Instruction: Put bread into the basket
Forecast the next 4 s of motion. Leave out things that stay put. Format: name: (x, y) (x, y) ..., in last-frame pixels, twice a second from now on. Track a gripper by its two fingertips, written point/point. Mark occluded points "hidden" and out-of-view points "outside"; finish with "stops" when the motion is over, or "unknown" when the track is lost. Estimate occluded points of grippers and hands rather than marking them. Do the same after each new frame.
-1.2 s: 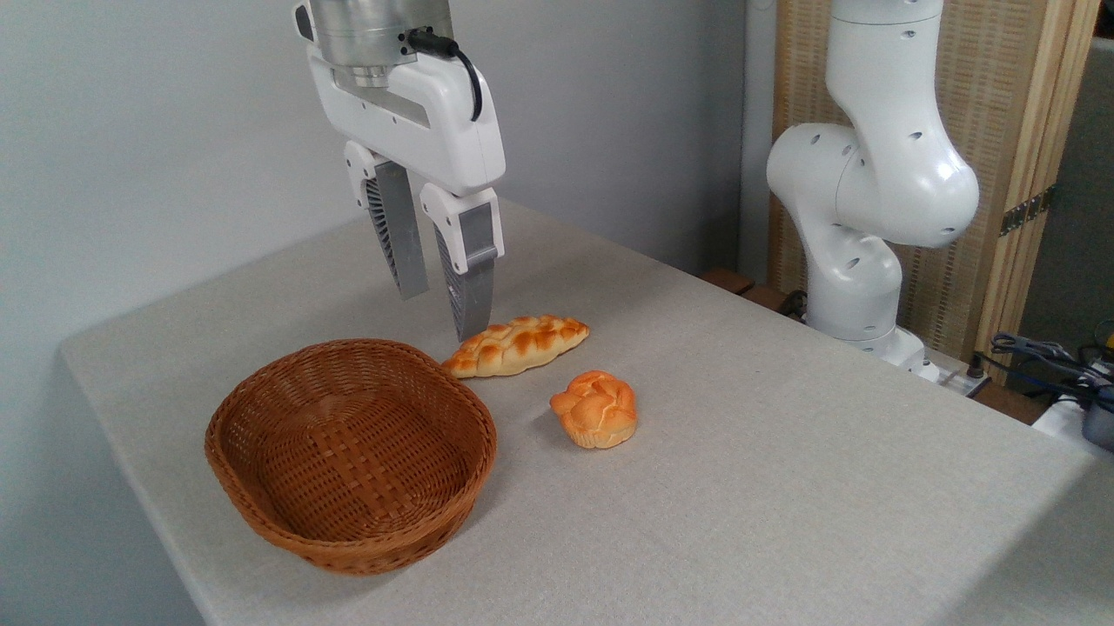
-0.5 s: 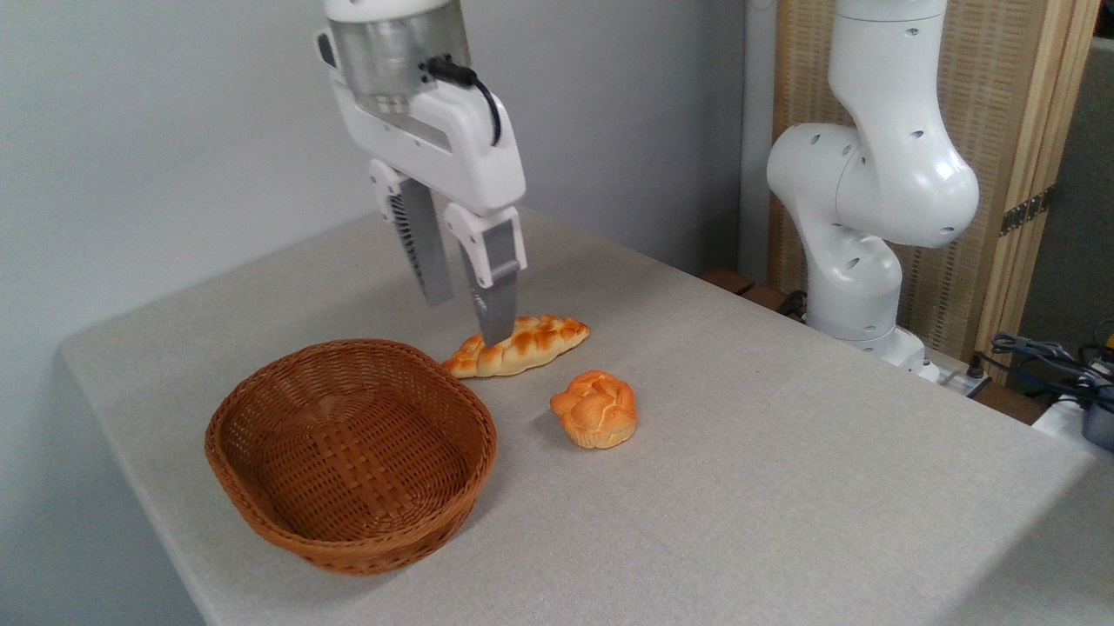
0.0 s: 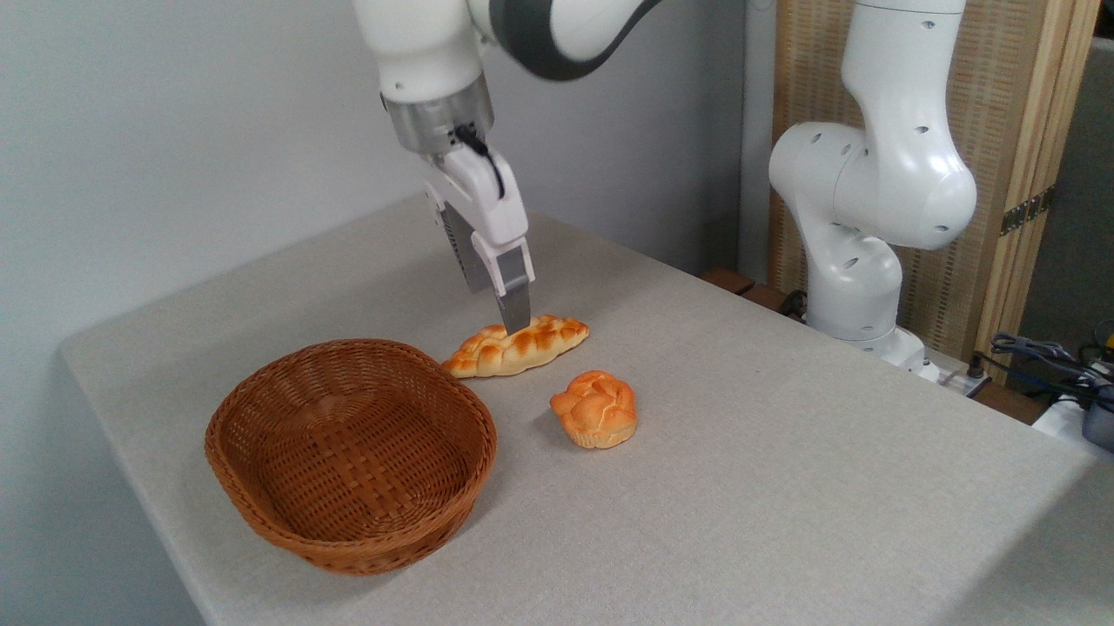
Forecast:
long braided bread: (517, 346) (517, 346) (517, 346) (519, 344) (494, 313) (386, 336) (329, 375) (333, 392) (341, 417)
robot gripper: (479, 290)/(519, 330) (490, 316)/(523, 355) (496, 334)/(524, 369) (500, 333)/(524, 361) (481, 303)/(500, 326) (380, 326)/(395, 350) (326, 364)/(341, 393) (316, 360)/(337, 398) (303, 346)/(332, 396)

